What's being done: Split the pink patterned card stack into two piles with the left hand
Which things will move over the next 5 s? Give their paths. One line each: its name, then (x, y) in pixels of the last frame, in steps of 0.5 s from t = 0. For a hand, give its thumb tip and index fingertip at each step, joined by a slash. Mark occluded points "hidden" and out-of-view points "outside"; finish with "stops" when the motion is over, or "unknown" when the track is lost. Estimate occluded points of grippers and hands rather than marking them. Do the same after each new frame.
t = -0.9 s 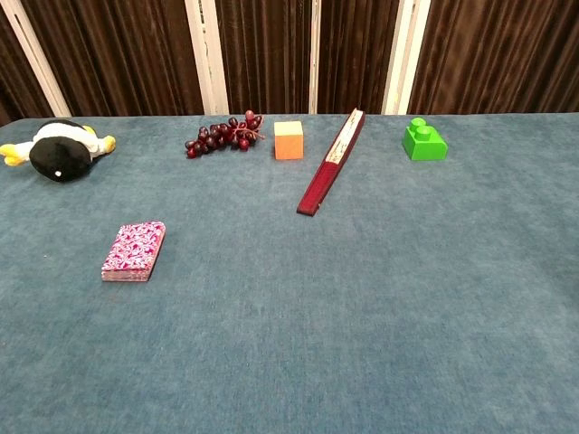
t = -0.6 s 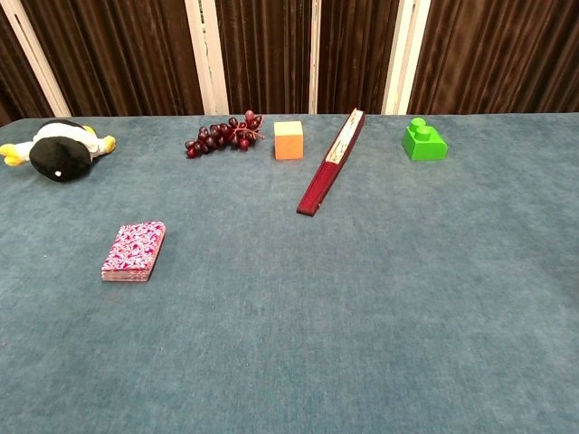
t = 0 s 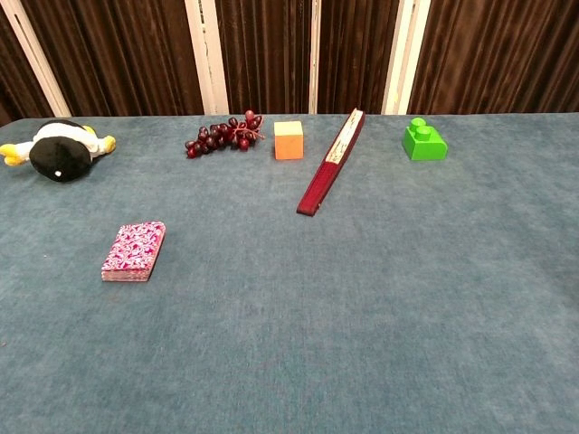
pink patterned card packet: (134, 249) (134, 249) (134, 249) (135, 250) (150, 241) (125, 288) (122, 320) (121, 334) stops
pink patterned card packet: (134, 253) (134, 253) (134, 253) (134, 253) (138, 254) (138, 254) (138, 254) (138, 254) (138, 254) (137, 256) (147, 243)
left robot hand: outside (24, 265)/(67, 184) (108, 276)/(135, 212) (128, 283)/(149, 223) (145, 271)/(166, 212) (112, 324)/(155, 252) (99, 339)/(159, 247) (98, 312)/(149, 223) (118, 286)/(150, 217) (131, 284)/(154, 228) (138, 271)/(160, 217)

